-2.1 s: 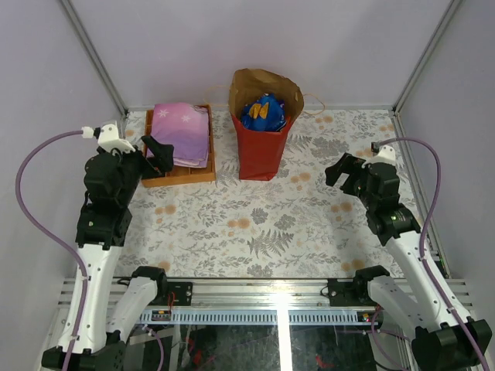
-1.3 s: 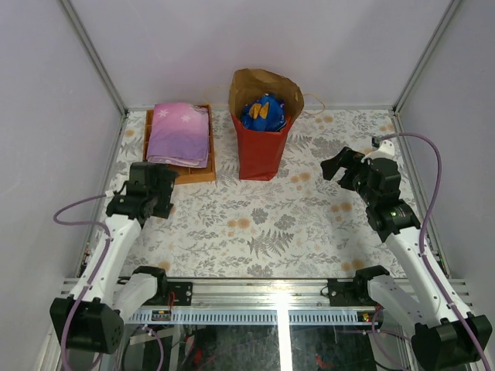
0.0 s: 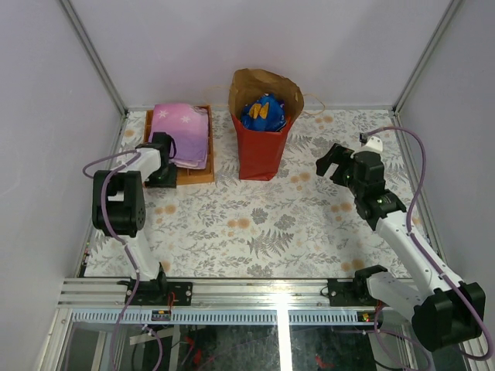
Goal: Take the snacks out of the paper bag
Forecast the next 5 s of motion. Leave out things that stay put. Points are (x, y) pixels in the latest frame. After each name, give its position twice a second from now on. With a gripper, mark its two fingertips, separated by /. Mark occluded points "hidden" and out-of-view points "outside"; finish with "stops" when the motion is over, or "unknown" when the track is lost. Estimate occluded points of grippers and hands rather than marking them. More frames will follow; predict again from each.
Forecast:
orange wooden tray: (179, 148) (164, 152) (152, 151) stops
folded pink-purple cloth: (179, 135) (164, 140) (153, 139) (151, 138) stops
red paper bag: (264, 124) (264, 124) (264, 124) (264, 124) (264, 124) (264, 124) (263, 124) (260, 125) (256, 127) (239, 128) (241, 133)
blue Doritos bag: (263, 120) (263, 120) (263, 120) (263, 120) (263, 120) (263, 120) (263, 120) (260, 120) (258, 121) (242, 124) (253, 131)
robot's left gripper: (173, 187)/(174, 181) (157, 188)/(157, 188) (138, 186)/(138, 185) (135, 184)/(135, 184) (145, 171)/(156, 148) (181, 124)/(201, 109) (199, 111)/(216, 98) (211, 98)/(214, 96) (195, 84)/(195, 84) (189, 70)/(189, 70) (241, 80)/(241, 80)
robot's right gripper: (317, 161)/(341, 169) (317, 161)/(340, 169) (314, 160)/(337, 168) (310, 161)/(334, 167) (305, 152)/(329, 158) (306, 153)/(328, 159) (308, 152)/(331, 158) (307, 156)/(330, 161) (303, 159)/(325, 163) (299, 163)/(321, 165) (298, 165)/(320, 168)

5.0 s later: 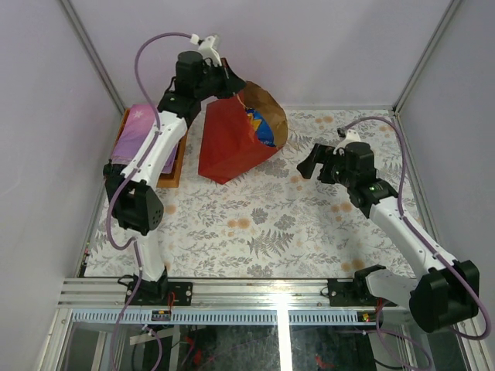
red paper bag: (241, 134) (247, 141) (247, 143) (246, 144) (245, 146) (244, 147) (244, 148) (244, 148) (242, 147) stops
blue Doritos bag: (254, 131) (268, 139) (265, 143) (262, 146) (259, 150) (260, 152) (260, 154) (259, 155) (266, 148) (273, 141) (287, 133)
robot's left gripper: (245, 82)/(245, 82) (276, 111)/(276, 111) (277, 118)/(277, 118) (272, 124)/(272, 124) (249, 139)/(249, 139) (242, 138)/(242, 138) (242, 146)/(242, 146) (242, 146)/(242, 146) (242, 146)/(242, 146) (237, 139)/(237, 139) (233, 135)/(233, 135)
robot's right gripper: (298, 166)/(320, 170) (286, 167)/(306, 167) (269, 149)/(284, 147) (260, 154)/(263, 154) (228, 176)/(237, 176) (287, 160)/(303, 167) (280, 155)/(289, 160) (276, 163)/(282, 168) (270, 162)/(270, 162) (269, 122)/(269, 122) (327, 97)/(327, 97)

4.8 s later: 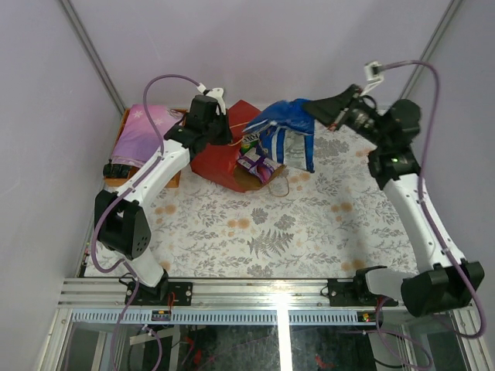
blue Doritos bag: (283, 130) (296, 139) (309, 148) (314, 152) (317, 151) (335, 152) (361, 155) (363, 160) stops
robot's right gripper: (302, 104)/(302, 104) (345, 91)/(345, 91) (298, 138)/(313, 148) (325, 101)/(340, 110) (326, 141)/(329, 145) (369, 156)/(370, 161) (371, 139)/(378, 150) (358, 121)/(358, 121) (351, 127)/(352, 128) (358, 107)/(377, 114) (339, 153)/(361, 151)

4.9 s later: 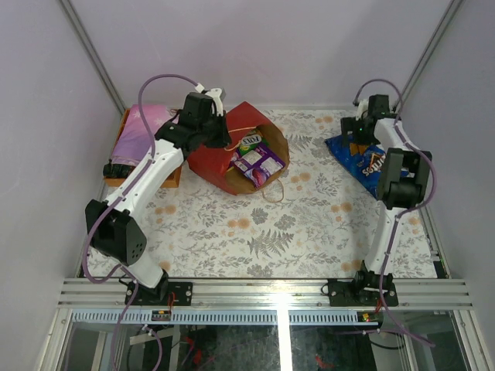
blue Doritos bag: (364, 163) (364, 159) (365, 156) (367, 153) (368, 153) (366, 154) (368, 146) (369, 143) (370, 145) (373, 146) (375, 145)
robot's right gripper: (342, 145)/(364, 144) (339, 142)/(361, 139) (351, 130)/(372, 132) (381, 95)/(396, 103) (372, 123)/(386, 132) (371, 131)/(376, 134) (378, 126)/(378, 126) (382, 98)/(397, 107) (361, 128)/(361, 128) (359, 111)/(369, 122) (382, 99)/(395, 106)

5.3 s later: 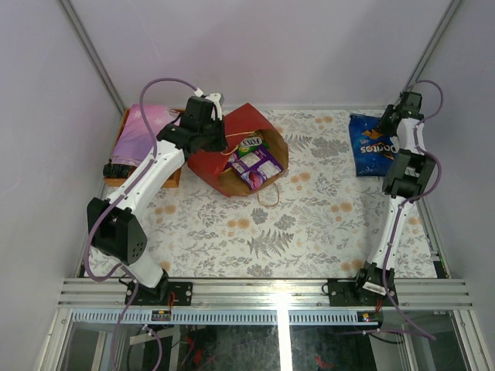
purple candy packet: (257, 166) (257, 166) (256, 166) (255, 167) (254, 166) (261, 190) (285, 206) (314, 182) (325, 162) (323, 159) (321, 143)
robot's left gripper: (227, 145)/(227, 145) (229, 142)/(229, 142) (232, 137)/(232, 137) (230, 149)/(230, 149) (230, 150)/(230, 150) (227, 150)/(227, 150) (224, 149)/(224, 149) (221, 150)/(221, 150) stops
robot's right gripper: (375, 128)/(380, 131) (365, 118)/(380, 129) (297, 149)/(305, 160) (261, 174)/(267, 185) (257, 174)/(259, 178) (258, 177)/(258, 177) (303, 198)/(303, 198) (312, 169)/(316, 170) (321, 170)/(341, 174) (311, 170)/(329, 176) (306, 152)/(328, 152)

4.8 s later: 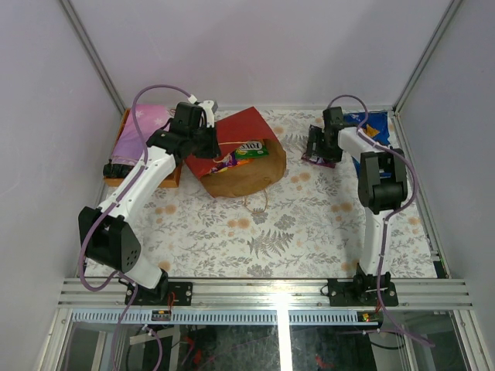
purple candy packet: (321, 149) (321, 137) stops
green candy packet: (251, 148) (251, 148) (251, 148) (251, 149) (250, 151) (250, 151) (248, 149) (245, 144) (244, 143) (246, 179) (265, 195)
robot's right gripper: (307, 159)/(326, 163) (312, 150)/(335, 146) (295, 142)/(316, 148) (248, 164)/(260, 176) (240, 160)/(242, 171) (243, 155)/(244, 165) (247, 152)/(248, 155) (241, 145)/(241, 145) (232, 137)/(232, 137) (239, 166)/(239, 166) (261, 188)/(261, 188)

